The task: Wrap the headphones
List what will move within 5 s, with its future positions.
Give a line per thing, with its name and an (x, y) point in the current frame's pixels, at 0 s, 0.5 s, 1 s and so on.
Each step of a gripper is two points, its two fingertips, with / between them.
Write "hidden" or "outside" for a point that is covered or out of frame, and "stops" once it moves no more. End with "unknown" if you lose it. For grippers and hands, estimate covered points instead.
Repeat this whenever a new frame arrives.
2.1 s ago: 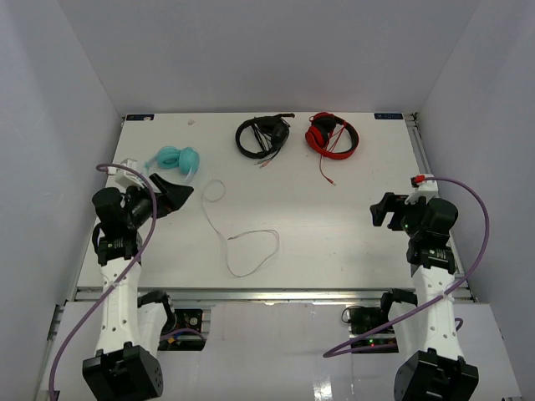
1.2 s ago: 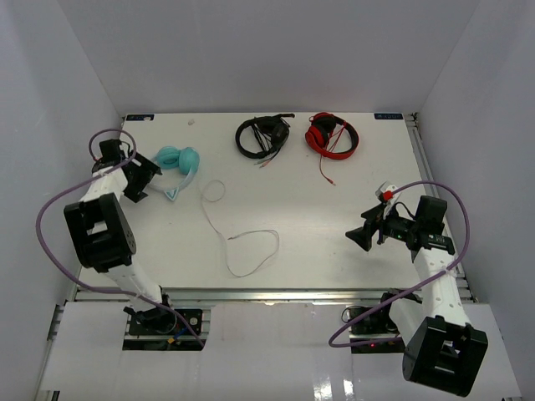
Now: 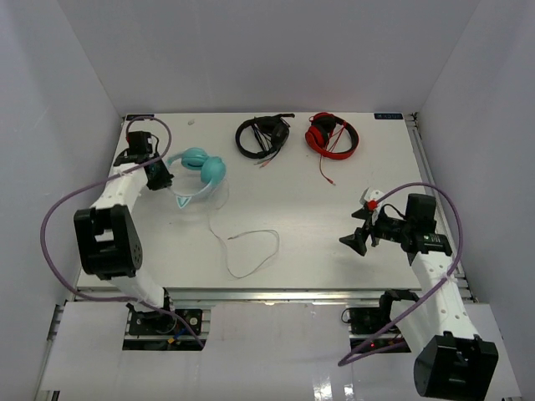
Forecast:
teal cat-ear headphones: (196, 174) (237, 161) (240, 124) (241, 115) (244, 106) (245, 97) (243, 98) (230, 106) (210, 119) (212, 141) (248, 195)
white headphone cable: (239, 232) (269, 221) (253, 205) (256, 201) (256, 200) (261, 198) (264, 196) (276, 199) (293, 208) (304, 208) (320, 206)
robot's left gripper: (169, 184)/(171, 184) (208, 165)/(210, 164) (217, 131)/(218, 130) (220, 124)/(221, 124) (228, 112)/(229, 111) (230, 109)/(231, 108) (229, 108)/(230, 107) (204, 115)/(205, 114) (185, 128)/(186, 127) (173, 139)/(175, 138) (216, 185)/(218, 186)
robot's right gripper: (339, 238)/(350, 215) (312, 211)/(317, 184) (290, 217)/(285, 186) (270, 203)/(268, 174) (254, 211)/(251, 187) (233, 224)/(227, 200) (224, 224)/(224, 223) (279, 201)/(279, 201) (309, 213)/(309, 212) (340, 190)/(340, 190) (369, 143)/(369, 142)

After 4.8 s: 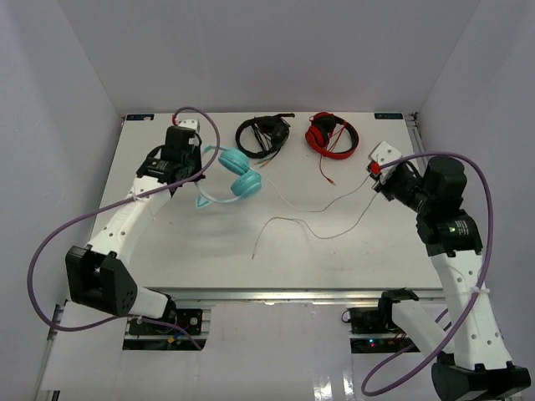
teal cat-ear headphones: (229, 174) (283, 233) (300, 242) (299, 223) (309, 200) (306, 199) (302, 202) (306, 209) (302, 223) (304, 215) (305, 203)
white headphone cable: (316, 211) (329, 199) (334, 205) (337, 227) (326, 232) (320, 219) (320, 218) (319, 210) (317, 195) (317, 194) (323, 200)
robot's left gripper: (195, 172)/(197, 172) (266, 211)/(268, 212) (284, 216)/(286, 218) (273, 199)/(275, 200) (280, 185)/(283, 186) (274, 189)/(277, 190) (270, 191)/(272, 192) (274, 197)/(276, 197) (271, 207)/(273, 208) (274, 200)/(276, 200) (272, 190)/(274, 191)
robot's right gripper: (367, 168)/(367, 167) (350, 117)/(351, 117) (340, 131)/(340, 130) (312, 185)/(312, 185) (311, 198)/(312, 197) (320, 183)/(320, 182) (312, 183)/(313, 183) (318, 159)/(319, 158) (330, 134)/(330, 134) (331, 152)/(332, 152) (334, 172)/(335, 172)

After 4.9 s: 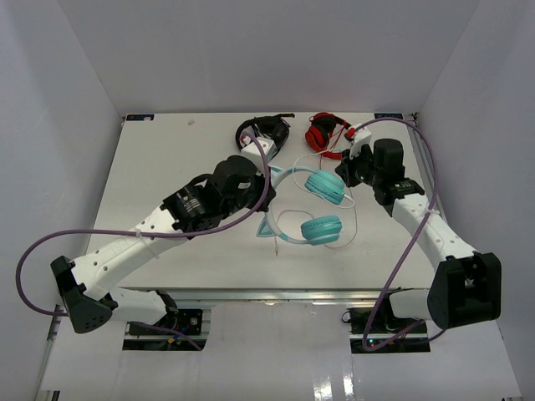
teal cat-ear headphones: (305, 206) (306, 185) (317, 152) (321, 131) (323, 115) (327, 103) (325, 92) (309, 76) (283, 109) (292, 171) (295, 193)
white headphone cable: (323, 200) (322, 204) (325, 196) (325, 188) (321, 179) (317, 172) (311, 164) (303, 153) (300, 170) (319, 192) (320, 199)
robot's left gripper: (272, 191)/(274, 192) (270, 181)/(272, 182) (280, 139)/(282, 139) (278, 129)/(280, 129) (280, 110)/(282, 110) (281, 103)/(283, 103) (278, 96)/(281, 96) (260, 80)/(263, 79) (233, 107)/(235, 106) (257, 164)/(259, 164) (263, 176)/(265, 177)
robot's right gripper: (335, 169)/(336, 169) (338, 171)/(339, 171) (325, 184)/(325, 183) (319, 191)/(320, 190) (314, 193)/(315, 191) (307, 203)/(308, 189) (299, 225)/(297, 210) (299, 242)/(299, 241) (316, 204)/(317, 204) (335, 158)/(336, 157) (334, 155)/(335, 152)

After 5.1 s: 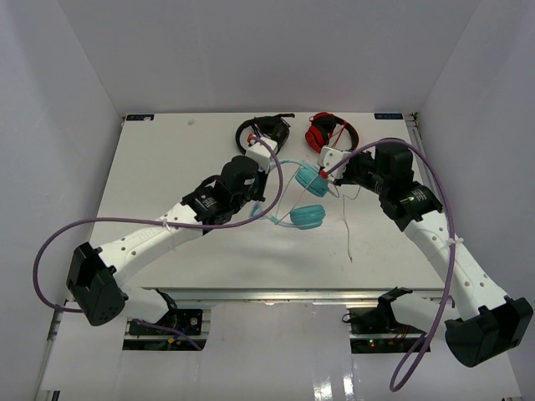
teal cat-ear headphones: (295, 195) (295, 196) (298, 200) (301, 193) (304, 178) (309, 159) (316, 143) (317, 137) (316, 136) (312, 134) (310, 133)
white headphone cable: (319, 200) (318, 198) (318, 200) (319, 197) (316, 187) (313, 169) (310, 153) (311, 147) (312, 145) (308, 144) (306, 143)
robot's left gripper: (263, 177)/(265, 178) (264, 177)/(266, 178) (270, 179)/(272, 180) (272, 170)/(274, 171) (272, 161)/(274, 162) (274, 142)/(277, 143) (279, 130)/(282, 131) (280, 125)/(283, 126) (278, 124)/(280, 125) (274, 123)/(276, 123) (273, 123)/(275, 123)
robot's right gripper: (333, 157)/(334, 154) (319, 169)/(320, 167) (310, 174)/(310, 171) (307, 176)/(307, 173) (304, 182)/(305, 176) (300, 200)/(301, 190) (297, 211)/(297, 202) (294, 207)/(300, 190) (305, 220)/(305, 198) (308, 215)/(311, 193) (295, 210)/(298, 192)

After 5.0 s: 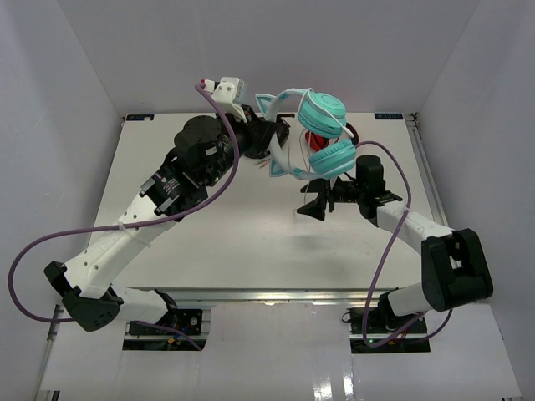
teal cat-ear headphones: (311, 134) (289, 118) (277, 123) (285, 159) (301, 194) (297, 207) (294, 217) (293, 227) (297, 224) (298, 219) (292, 220)
white headphone cable: (307, 144) (291, 139) (281, 135) (288, 162) (302, 193) (302, 207) (298, 213) (296, 222) (301, 220) (301, 217) (293, 220)
robot's left gripper: (273, 123)/(275, 123) (254, 119)/(257, 118) (235, 119)/(237, 119) (248, 151)/(250, 151) (273, 179)/(275, 180) (272, 190)/(274, 191) (270, 198)/(272, 199) (271, 207)/(273, 208) (275, 205)/(277, 206) (275, 204)/(277, 204) (263, 213)/(265, 214)
robot's right gripper: (296, 210)/(300, 190) (296, 209)/(296, 208) (306, 198)/(306, 197) (315, 180)/(315, 180) (319, 180)/(319, 178) (320, 177)/(320, 174) (315, 172)/(315, 168) (316, 184)/(316, 181) (324, 186)/(325, 183) (313, 197)/(313, 195) (305, 213)/(305, 211)

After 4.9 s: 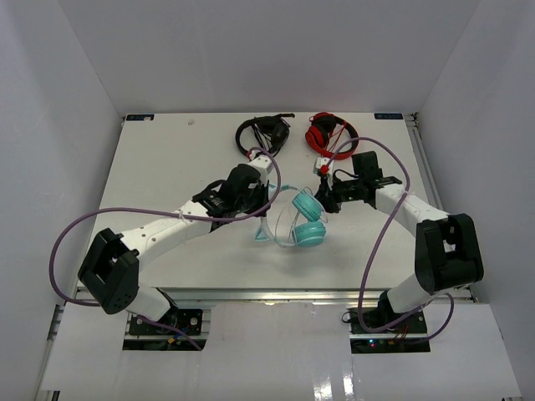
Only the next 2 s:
teal cat-ear headphones: (294, 217) (283, 231) (279, 217) (276, 212) (275, 209)
white headphone cable: (295, 217) (283, 231) (278, 215) (278, 207) (278, 203)
robot's left gripper: (267, 205)/(269, 206) (253, 225)/(255, 225) (248, 216)/(250, 216) (239, 208)/(258, 206) (224, 193)/(248, 201)
robot's right gripper: (307, 207)/(307, 205) (299, 222)/(299, 220) (302, 215)/(306, 211) (322, 199)/(333, 187) (345, 197)/(369, 181)

